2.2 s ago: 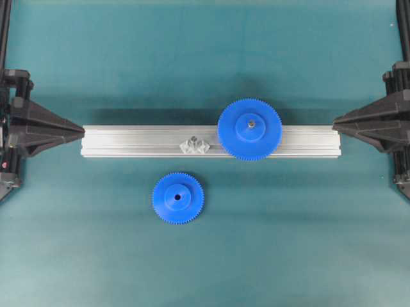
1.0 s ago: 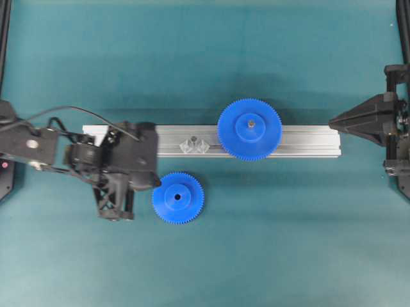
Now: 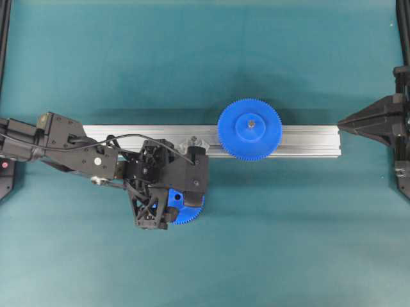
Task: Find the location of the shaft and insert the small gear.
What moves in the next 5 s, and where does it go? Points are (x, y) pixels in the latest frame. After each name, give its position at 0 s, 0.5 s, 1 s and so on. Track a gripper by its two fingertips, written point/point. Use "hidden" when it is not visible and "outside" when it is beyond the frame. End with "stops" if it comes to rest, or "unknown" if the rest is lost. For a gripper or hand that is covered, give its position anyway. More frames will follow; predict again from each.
small blue gear: (178, 198) (178, 198) (182, 186) (185, 173) (189, 160) (192, 142) (195, 139) stops
left gripper: (179, 185)/(178, 211) (180, 185)/(179, 212) (183, 172)/(182, 198) (186, 159)/(185, 185) (189, 145)/(188, 171) (193, 127)/(192, 153) (197, 125)/(196, 152) (197, 124)/(196, 150) (198, 123)/(198, 151) (200, 120)/(200, 151) (197, 113)/(197, 145)

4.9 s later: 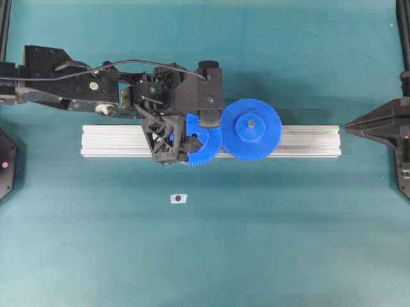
left gripper: (201, 114)/(201, 145) (184, 111)/(181, 143) (179, 115)/(176, 144) (177, 121)/(174, 147) (176, 127)/(172, 150) (185, 138)/(182, 153) (194, 149)/(193, 157) (172, 145)/(172, 149) (156, 134)/(157, 145) (143, 118)/(144, 150) (139, 119)/(140, 152)

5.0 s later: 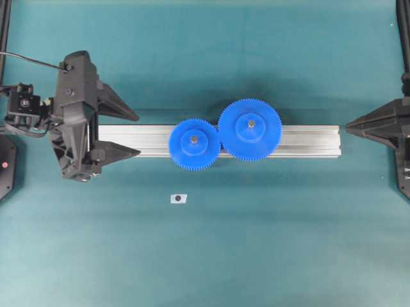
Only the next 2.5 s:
left gripper: (139, 119)/(140, 152) (132, 116)/(133, 150) stops

